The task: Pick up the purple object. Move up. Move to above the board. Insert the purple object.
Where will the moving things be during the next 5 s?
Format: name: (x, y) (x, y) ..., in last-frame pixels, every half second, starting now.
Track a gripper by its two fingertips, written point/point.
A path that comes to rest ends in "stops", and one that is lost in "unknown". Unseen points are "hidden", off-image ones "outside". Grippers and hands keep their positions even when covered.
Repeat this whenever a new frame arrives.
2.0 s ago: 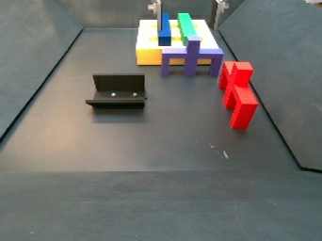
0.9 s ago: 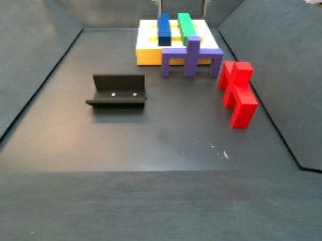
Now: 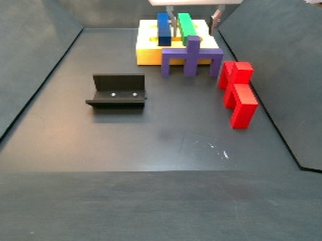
purple three-legged block: (192, 56) (192, 56) (193, 55) (194, 53) (195, 49) (197, 31) (199, 13) hidden hidden hidden hidden
gripper: (175, 34)/(208, 34) (177, 43)/(210, 42) (184, 45)/(204, 44) (187, 43)/(201, 42) (186, 38)/(200, 38) (185, 44)/(200, 43) (188, 10)/(204, 10) outside outside outside outside

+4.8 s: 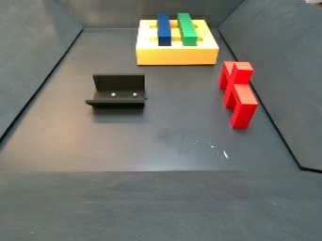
purple three-legged block: hidden hidden (179, 4) (174, 5) (174, 7) (175, 10) stops

